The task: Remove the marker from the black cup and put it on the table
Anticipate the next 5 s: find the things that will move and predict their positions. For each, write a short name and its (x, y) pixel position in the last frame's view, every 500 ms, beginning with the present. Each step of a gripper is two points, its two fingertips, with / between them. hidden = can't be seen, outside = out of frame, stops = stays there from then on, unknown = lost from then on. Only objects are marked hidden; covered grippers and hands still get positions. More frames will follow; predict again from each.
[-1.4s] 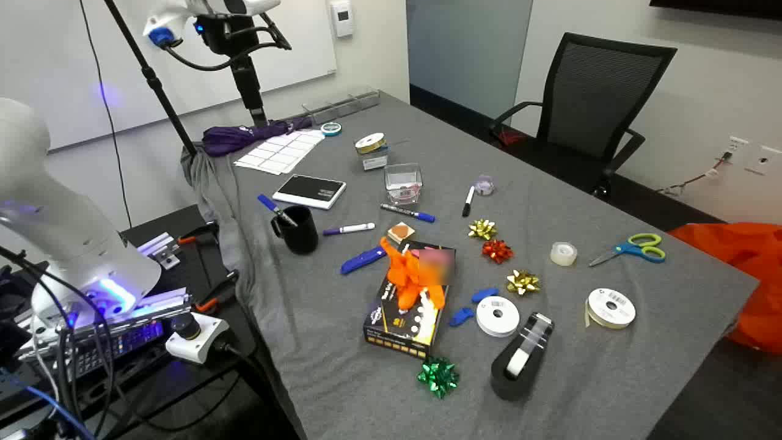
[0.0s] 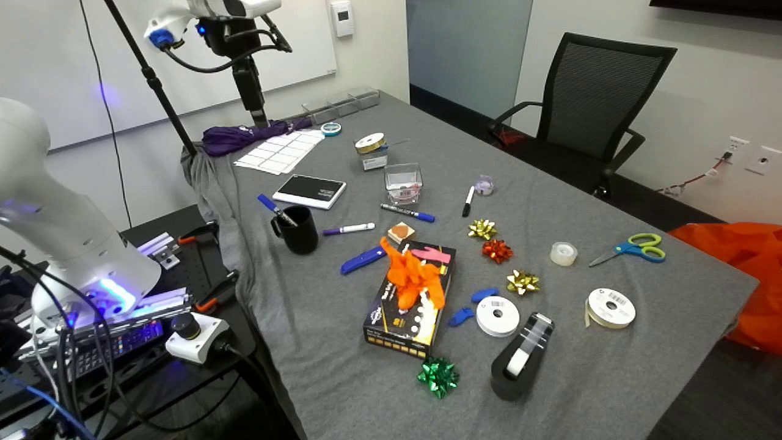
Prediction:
blue-capped grey marker: (283, 215) (283, 215) (283, 215) (283, 215) (283, 215) (283, 215) (283, 215) (282, 215) (264, 208) (238, 178) (258, 131)
gripper: (263, 126)/(259, 104) (273, 155)/(279, 132) (265, 186)/(277, 160) (266, 202)/(280, 176) (268, 218)/(284, 191) (266, 222)/(282, 197) (269, 220)/(278, 207) (272, 216)/(275, 211) (255, 208)/(259, 203) (225, 174)/(230, 169) (244, 128)/(247, 122)

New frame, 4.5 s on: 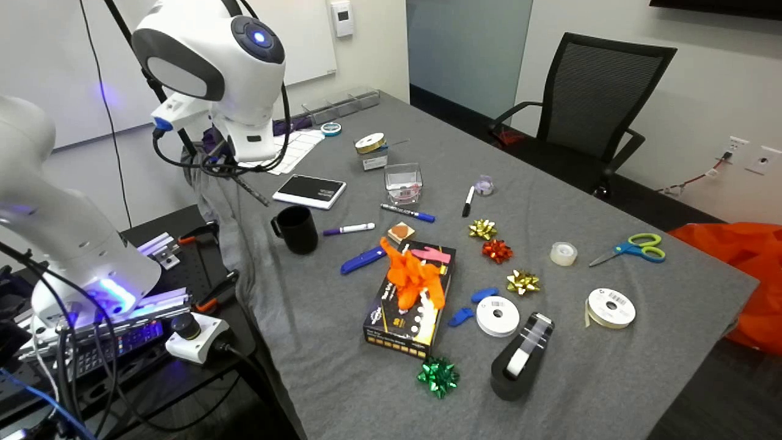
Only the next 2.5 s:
blue-capped grey marker: (237, 181) (257, 134) (302, 111) (336, 140) (352, 162) (367, 183)
gripper: (226, 177)/(231, 171) (240, 131)/(244, 125) (290, 107)/(293, 101) (325, 140)/(328, 134) (343, 167)/(346, 161) (352, 183)/(355, 177)

